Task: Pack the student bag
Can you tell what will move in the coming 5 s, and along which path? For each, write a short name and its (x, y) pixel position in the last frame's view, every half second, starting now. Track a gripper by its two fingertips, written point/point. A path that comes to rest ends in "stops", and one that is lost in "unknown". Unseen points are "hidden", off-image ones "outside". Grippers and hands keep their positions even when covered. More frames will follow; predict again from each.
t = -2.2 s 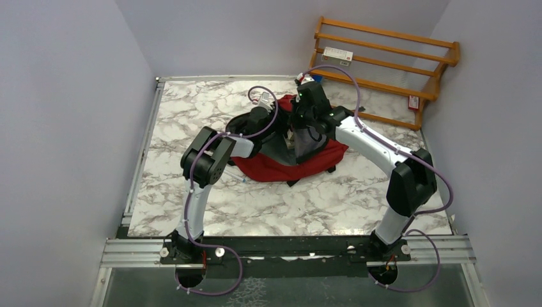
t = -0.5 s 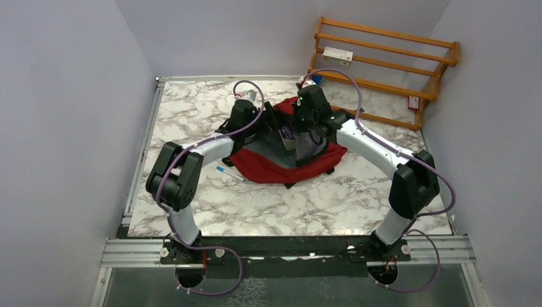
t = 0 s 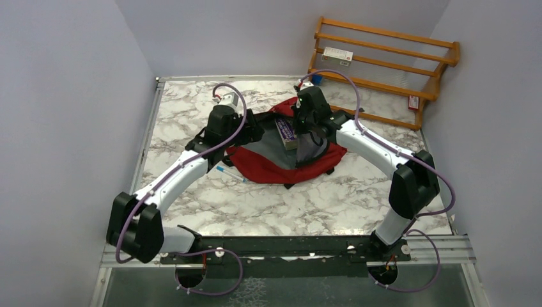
robot's left gripper: (244, 133)/(262, 130) (212, 143)/(235, 139) (208, 137)/(230, 133) (205, 133)/(224, 130) (214, 140)/(228, 139) (217, 141)/(219, 140) (220, 133)/(220, 133) (223, 132)/(223, 132) stops
robot's right gripper: (294, 126)/(294, 126) (293, 128)/(293, 128) (293, 132)/(293, 132) (293, 133)/(293, 133) (293, 133)/(293, 133) (293, 134)/(293, 134) (291, 135)/(293, 135) (283, 133)/(294, 128) (313, 127)/(329, 123) (309, 135)/(320, 131) (311, 132)/(311, 132)

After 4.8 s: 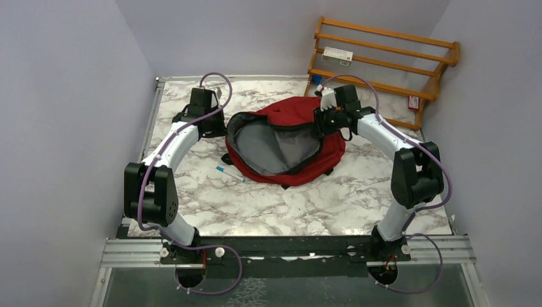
robot's left gripper: (227, 132)/(227, 132) (228, 132)/(228, 132) (228, 132)/(228, 132) (228, 132)/(228, 132) (225, 138)/(230, 138) (225, 142)/(232, 141) (224, 150)/(232, 149) (220, 142)/(230, 140) (221, 147)/(227, 146) (222, 154)/(230, 152) (230, 151)/(232, 150)
robot's right gripper: (311, 133)/(315, 132) (302, 131)/(302, 131) (267, 147)/(270, 145) (259, 150)/(264, 147) (265, 153)/(272, 149) (266, 153)/(273, 150) (267, 155)/(274, 152) stops

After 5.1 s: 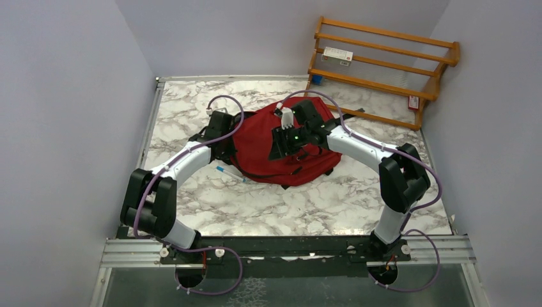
robot's left gripper: (232, 151)/(232, 151) (240, 146)/(240, 146) (241, 147)/(241, 147) (238, 147)/(238, 147) (236, 143)/(236, 142) (249, 130)/(259, 133) (288, 158)/(296, 164) (298, 166)/(305, 171) (294, 168)/(301, 174) (298, 168)/(305, 174) (298, 170)/(300, 172)
robot's right gripper: (269, 159)/(275, 156) (263, 154)/(269, 152) (253, 144)/(259, 142) (256, 138)/(263, 136) (274, 139)/(283, 135) (307, 167)/(320, 169) (317, 169)/(329, 176) (314, 169)/(325, 176) (314, 170)/(324, 177) stops

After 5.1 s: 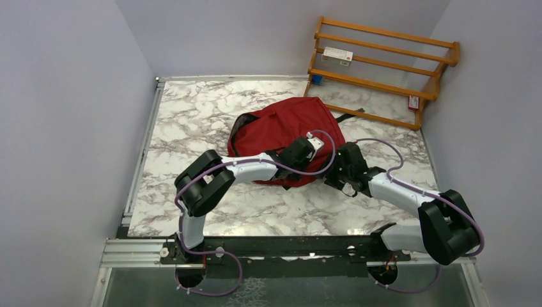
robot's left gripper: (298, 170)/(300, 171) (299, 166)/(299, 166) (295, 169)/(295, 169) (295, 169)/(295, 169) (296, 169)/(296, 169) (292, 168)/(292, 168) (280, 166)/(280, 166) (260, 159)/(260, 159) (262, 154)/(262, 154) (272, 150)/(272, 150) (271, 151)/(271, 151)
robot's right gripper: (315, 173)/(325, 180) (315, 173)/(325, 180) (313, 171)/(324, 178) (306, 164)/(314, 173) (302, 164)/(306, 168) (307, 165)/(307, 165) (313, 168)/(313, 168) (319, 167)/(319, 167) (320, 158)/(322, 159) (306, 146)/(311, 143) (278, 174)/(282, 155)

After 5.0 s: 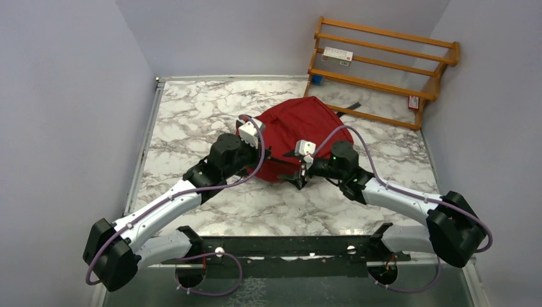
robot's left gripper: (271, 151)/(271, 151) (270, 152)/(270, 152) (269, 151)/(269, 151) (263, 145)/(263, 145) (253, 136)/(253, 136) (251, 130)/(251, 130) (255, 128)/(255, 128) stops
robot's right gripper: (278, 174)/(282, 155) (274, 161)/(275, 152) (274, 164)/(275, 158) (279, 165)/(279, 165) (288, 169)/(288, 169) (293, 167)/(293, 167) (287, 169)/(289, 160) (263, 152)/(271, 144) (254, 144)/(263, 138) (253, 141)/(261, 136) (250, 143)/(258, 138)

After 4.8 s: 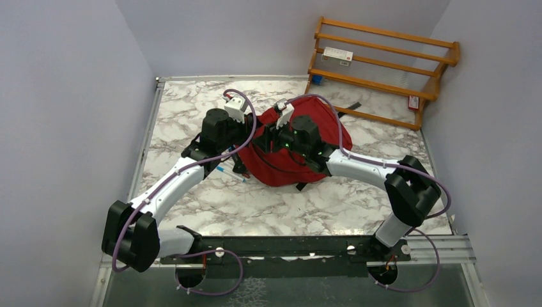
red backpack: (294, 141) (294, 142) (295, 142) (298, 146) (304, 150) (305, 152) (305, 153) (305, 153) (305, 153) (306, 154) (309, 156)
robot's left gripper: (256, 130)/(256, 130) (256, 130)/(256, 130) (256, 132)/(256, 132) (256, 135)/(256, 135) (258, 137)/(258, 137) (259, 138)/(259, 138) (260, 135)/(260, 135) (261, 135)/(261, 135) (263, 138)/(263, 138) (266, 140)/(266, 140) (265, 143)/(265, 143)
robot's right gripper: (252, 140)/(260, 135) (250, 146)/(253, 144) (252, 149)/(252, 149) (260, 162)/(260, 162) (279, 173)/(279, 173) (289, 190)/(291, 185) (269, 170)/(279, 162) (258, 153)/(269, 148) (258, 159)/(263, 156) (263, 166)/(264, 166) (270, 176)/(270, 176)

